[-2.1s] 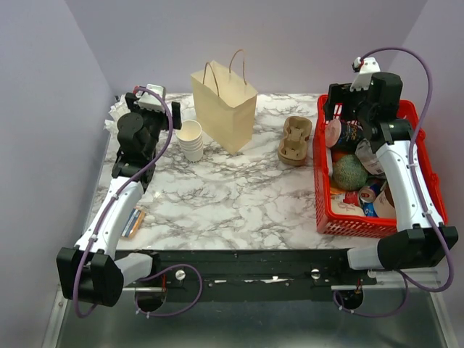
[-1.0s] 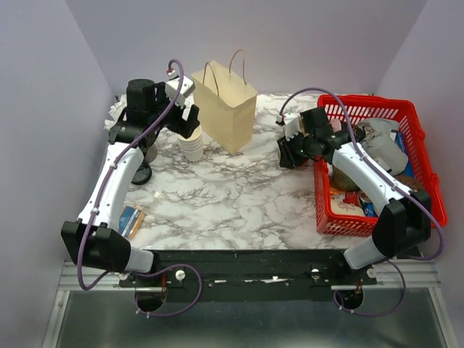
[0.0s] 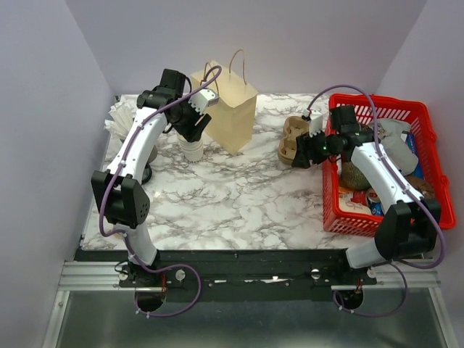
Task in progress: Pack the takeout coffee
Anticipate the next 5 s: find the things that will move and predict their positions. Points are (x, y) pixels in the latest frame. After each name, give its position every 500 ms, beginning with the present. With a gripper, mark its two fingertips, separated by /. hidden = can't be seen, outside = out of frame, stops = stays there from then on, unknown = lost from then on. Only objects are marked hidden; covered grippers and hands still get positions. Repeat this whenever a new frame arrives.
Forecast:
white paper cup: (190, 135) (190, 135) (190, 135) (190, 135) (193, 134) (197, 127) (210, 177) (226, 190) (228, 194) (223, 196) (220, 196)
robot's left gripper: (189, 128)/(199, 139) (190, 130)/(198, 138) (195, 137)/(198, 140) (197, 137)/(197, 137) (199, 134)/(199, 134) (200, 120)/(200, 120) (212, 181)/(212, 181) (225, 201)/(225, 201) (226, 205)/(226, 205) (220, 207)/(220, 208) (221, 189)/(217, 204)
robot's right gripper: (293, 164)/(304, 158) (292, 159)/(304, 153) (292, 159)/(304, 153) (292, 159)/(304, 153) (292, 159)/(304, 153) (291, 157)/(303, 150) (291, 153)/(303, 146) (291, 159)/(303, 153) stops

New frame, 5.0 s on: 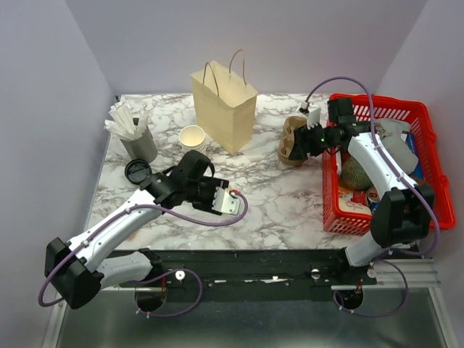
robot's left gripper: (221, 189)/(217, 204) (161, 149)/(175, 160) (136, 161)/(147, 163) (143, 162)/(150, 162) (145, 164)/(151, 164) (149, 167)/(155, 168) (148, 176)/(153, 177) (148, 172)/(151, 174) stops

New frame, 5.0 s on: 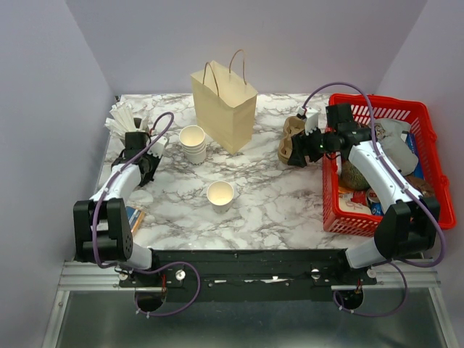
black plastic lid: (138, 172) (138, 172) (138, 172) (139, 174) (141, 179) (142, 185) (143, 191) stops
robot's left gripper: (149, 174)/(149, 174) (146, 170)/(146, 170) (146, 174)/(146, 174) (147, 174)/(147, 174) (146, 178)/(150, 180) (139, 179)/(146, 183) (148, 190)/(155, 192) (151, 188)/(158, 189) (153, 189)/(160, 189) stops

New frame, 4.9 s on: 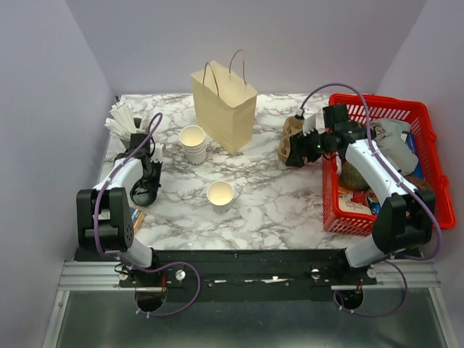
black plastic lid: (144, 194) (144, 194) (151, 191) (165, 189) (166, 189) (166, 189) (167, 188) (167, 187) (188, 164) (218, 171) (221, 175)
robot's left gripper: (156, 189)/(158, 189) (157, 189)/(157, 189) (150, 181)/(150, 181) (164, 182)/(168, 185) (172, 189)/(177, 196) (173, 195)/(175, 198) (172, 195)/(174, 197) (171, 196)/(171, 196) (195, 168)/(195, 168) (217, 170)/(217, 170) (218, 174)/(218, 174)
robot's right gripper: (287, 163)/(299, 155) (287, 164)/(299, 156) (287, 163)/(299, 155) (286, 159)/(298, 151) (286, 159)/(298, 151) (287, 160)/(299, 151) (287, 160)/(299, 152) (286, 158)/(297, 149) (269, 156)/(277, 143) (254, 163)/(259, 152) (243, 173)/(246, 163)

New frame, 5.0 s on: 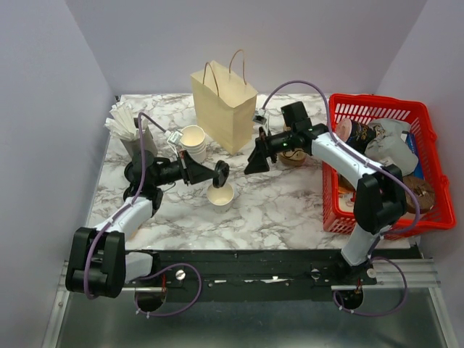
black plastic lid: (221, 174) (220, 184) (219, 185) (217, 186) (218, 186) (217, 186) (219, 184) (220, 184) stops
robot's left gripper: (218, 173)/(218, 173) (218, 182)/(218, 182) (218, 183)/(218, 183) (216, 185)/(216, 185) (212, 188)/(214, 188) (209, 185)/(212, 185) (205, 182)/(209, 183) (204, 182)/(209, 183) (208, 183)/(212, 184) (209, 181)/(213, 182) (211, 180)/(216, 181)
robot's right gripper: (244, 172)/(247, 162) (229, 180)/(232, 170) (225, 180)/(229, 169) (222, 181)/(228, 170) (221, 181)/(226, 170) (220, 182)/(226, 170) (219, 182)/(226, 171) (219, 182)/(226, 171) (220, 183)/(227, 171) (222, 185)/(229, 173) (224, 186)/(230, 174)

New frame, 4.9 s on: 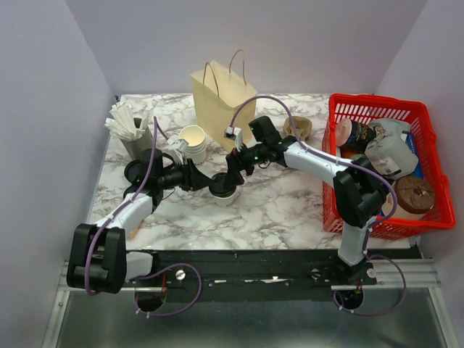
black plastic lid: (223, 185) (225, 186) (228, 189) (229, 192) stops
robot's left gripper: (209, 180)/(214, 181) (214, 178)/(218, 180) (216, 182)/(219, 184) (218, 182)/(222, 184) (220, 183)/(224, 186) (220, 181)/(224, 184) (219, 181)/(223, 184) (220, 181)/(223, 183) (221, 181)/(224, 183) stops
robot's right gripper: (223, 185)/(230, 173) (224, 187)/(231, 174) (227, 190)/(233, 177) (229, 193)/(234, 180) (229, 193)/(235, 181) (228, 189)/(234, 177) (228, 189)/(234, 177) (227, 191)/(233, 182) (230, 188)/(234, 183) (230, 188)/(232, 185) (230, 189)/(230, 188)

